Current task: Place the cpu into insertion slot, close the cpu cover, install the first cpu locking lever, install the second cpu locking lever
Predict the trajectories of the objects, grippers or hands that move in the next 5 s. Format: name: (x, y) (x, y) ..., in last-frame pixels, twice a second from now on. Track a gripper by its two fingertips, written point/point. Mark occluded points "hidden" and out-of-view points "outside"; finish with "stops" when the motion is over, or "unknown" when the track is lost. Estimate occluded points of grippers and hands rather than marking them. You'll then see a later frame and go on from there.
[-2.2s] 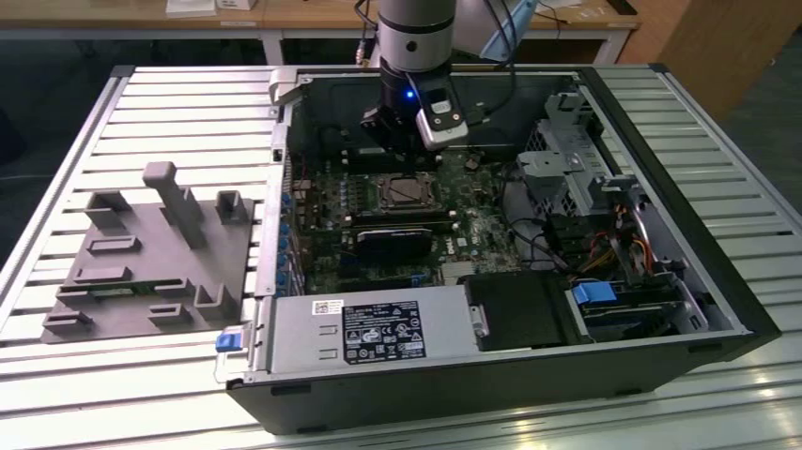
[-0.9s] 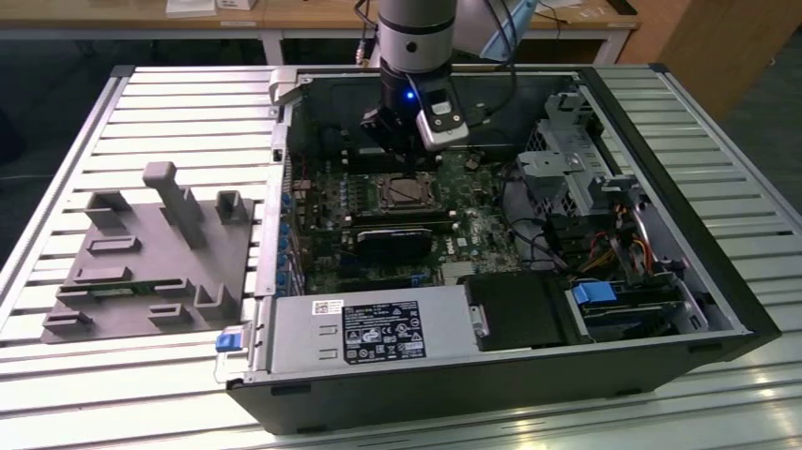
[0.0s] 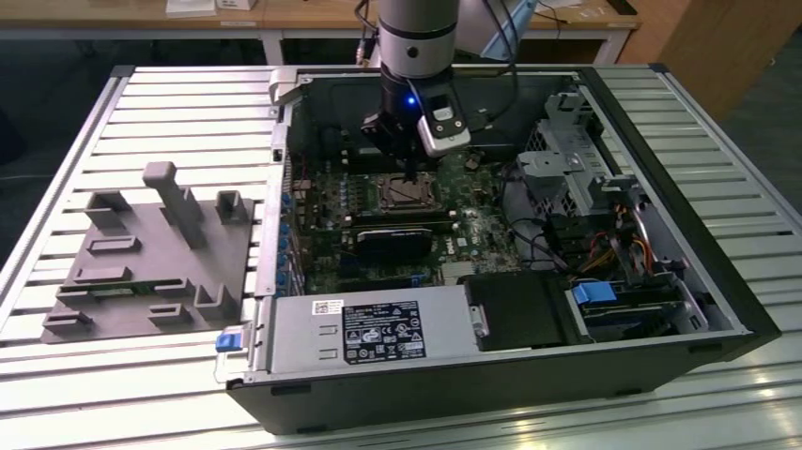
gripper: (412, 184)/(412, 184) (412, 188)/(412, 188) (413, 192)/(413, 192) (414, 196)/(413, 196) (413, 200)/(413, 200) (411, 199)/(411, 199) (408, 201)/(408, 201) (405, 203)/(405, 203) (403, 205)/(402, 205) (397, 207)/(397, 207) (396, 209)/(396, 209)

